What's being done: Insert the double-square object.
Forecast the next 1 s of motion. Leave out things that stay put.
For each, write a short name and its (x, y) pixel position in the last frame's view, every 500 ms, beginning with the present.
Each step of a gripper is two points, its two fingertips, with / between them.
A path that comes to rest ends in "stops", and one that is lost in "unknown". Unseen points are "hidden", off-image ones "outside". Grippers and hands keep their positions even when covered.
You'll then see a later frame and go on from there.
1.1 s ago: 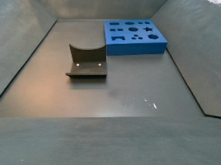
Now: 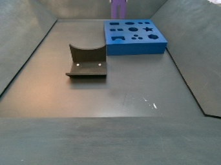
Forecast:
purple double-square peg: (118, 4) (117, 14) (117, 20)
robot gripper: (110, 2)/(127, 2) (109, 13)/(125, 13) (109, 19)/(125, 19)

